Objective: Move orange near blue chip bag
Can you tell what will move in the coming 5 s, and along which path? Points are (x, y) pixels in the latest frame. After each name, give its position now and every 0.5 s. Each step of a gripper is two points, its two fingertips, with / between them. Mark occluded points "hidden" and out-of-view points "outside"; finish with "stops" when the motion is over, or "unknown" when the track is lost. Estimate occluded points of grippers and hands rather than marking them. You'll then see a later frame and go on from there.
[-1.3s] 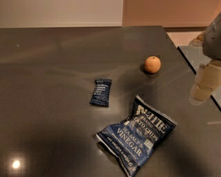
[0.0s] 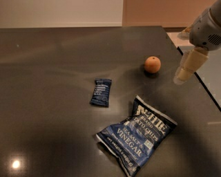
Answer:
orange: (152, 65) (152, 65) (152, 65) (152, 65) (152, 65) (152, 65) (154, 65) (158, 67) (162, 74) (163, 88) (162, 95)
robot gripper: (177, 82)/(179, 36) (172, 79)/(175, 39) (166, 77)/(171, 42) (160, 76)/(166, 46) (154, 78)/(159, 49) (152, 75)/(155, 56) (153, 74)/(155, 58) (158, 76)/(158, 59) (163, 85)/(160, 66) (165, 98)/(159, 79) (165, 106)/(157, 86)

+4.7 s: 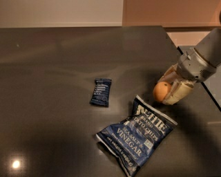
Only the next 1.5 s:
orange: (163, 92) (162, 97) (161, 99) (161, 100)
robot gripper: (166, 103)/(159, 83) (166, 108)/(157, 87) (166, 110)/(156, 90) (165, 111)/(155, 90)

